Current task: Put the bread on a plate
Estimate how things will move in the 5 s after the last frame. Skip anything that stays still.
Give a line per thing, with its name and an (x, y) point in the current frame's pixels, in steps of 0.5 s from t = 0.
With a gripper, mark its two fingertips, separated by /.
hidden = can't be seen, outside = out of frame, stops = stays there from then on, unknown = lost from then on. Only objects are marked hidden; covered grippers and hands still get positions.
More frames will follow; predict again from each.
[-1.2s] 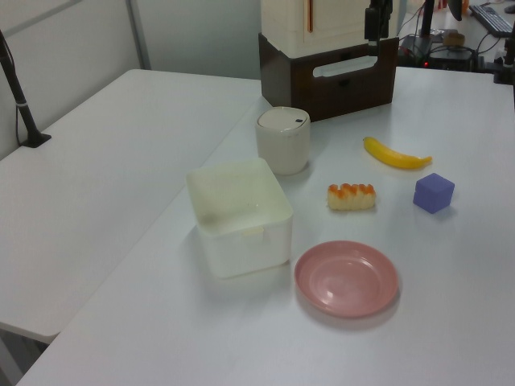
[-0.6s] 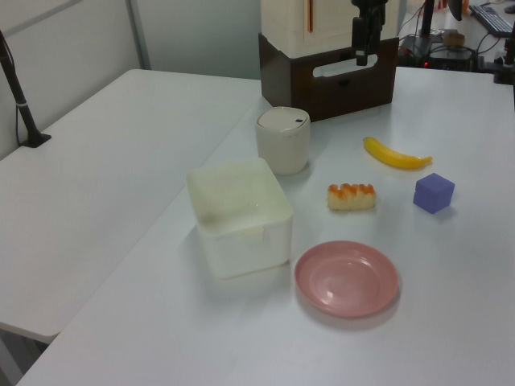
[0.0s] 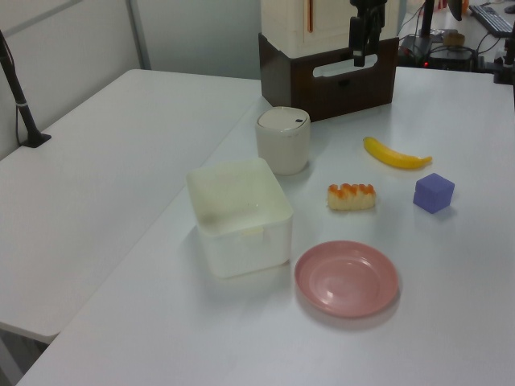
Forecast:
bread roll with orange top: (351, 197) (351, 197) (351, 197) (351, 197) (351, 197) (351, 197) (351, 197) (351, 197) (348, 189) (344, 183) (349, 219)
gripper: (373, 52)/(360, 66) (376, 59)/(362, 73) (374, 51)/(359, 62) (377, 38)/(362, 49) (370, 47)/(360, 58) (362, 85)/(360, 99) (347, 131)/(349, 149) (347, 172)/(351, 195) (348, 184)/(352, 205) (340, 173)/(341, 185) (347, 215)/(348, 231)

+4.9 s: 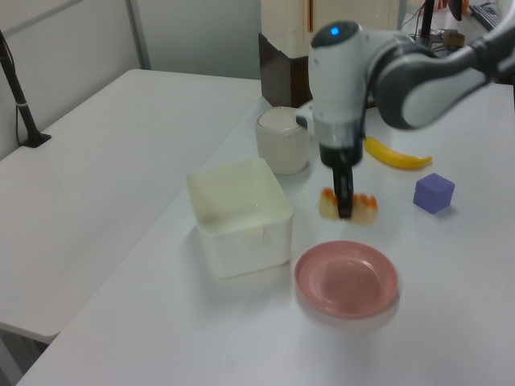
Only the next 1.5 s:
bread roll with orange top: (348, 206) (349, 266) (342, 284) (342, 284)
gripper: (343, 197)/(344, 211) (346, 261)/(345, 281) (337, 239)/(331, 273) (359, 114)/(343, 139)

